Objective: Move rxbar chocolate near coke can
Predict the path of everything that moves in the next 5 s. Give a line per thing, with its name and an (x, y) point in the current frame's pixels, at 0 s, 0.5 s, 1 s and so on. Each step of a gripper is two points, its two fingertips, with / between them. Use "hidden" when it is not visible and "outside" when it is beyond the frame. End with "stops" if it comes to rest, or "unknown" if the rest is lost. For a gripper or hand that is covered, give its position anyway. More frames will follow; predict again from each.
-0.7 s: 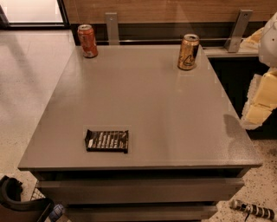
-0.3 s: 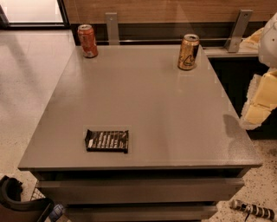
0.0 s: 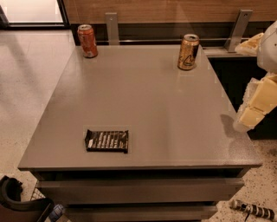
white gripper with yellow fingers: (236, 50)/(236, 127) (209, 58)/(207, 132) (189, 65)/(185, 137) (171, 70)/(166, 142) (154, 75)/(148, 147) (139, 86)/(132, 158) (133, 97)/(124, 164) (132, 104)/(120, 166) (132, 107)/(116, 167) (125, 114)/(111, 162) (119, 120)/(108, 153)

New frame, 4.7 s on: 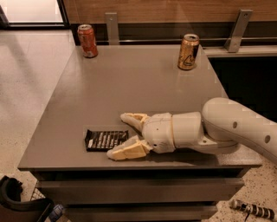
black chocolate rxbar: (107, 141) (106, 142) (104, 143) (103, 140) (100, 106) (91, 71) (93, 50) (102, 49) (108, 46) (110, 47) (112, 48)
white gripper with yellow fingers: (122, 117)/(109, 154) (118, 122)/(108, 152) (114, 127)/(107, 150) (111, 128)/(106, 145) (108, 95)/(102, 110) (101, 61)/(91, 73) (104, 42)/(92, 49) (112, 41)/(101, 47) (116, 39)/(106, 43) (118, 41)/(109, 45) (119, 42)/(110, 47)

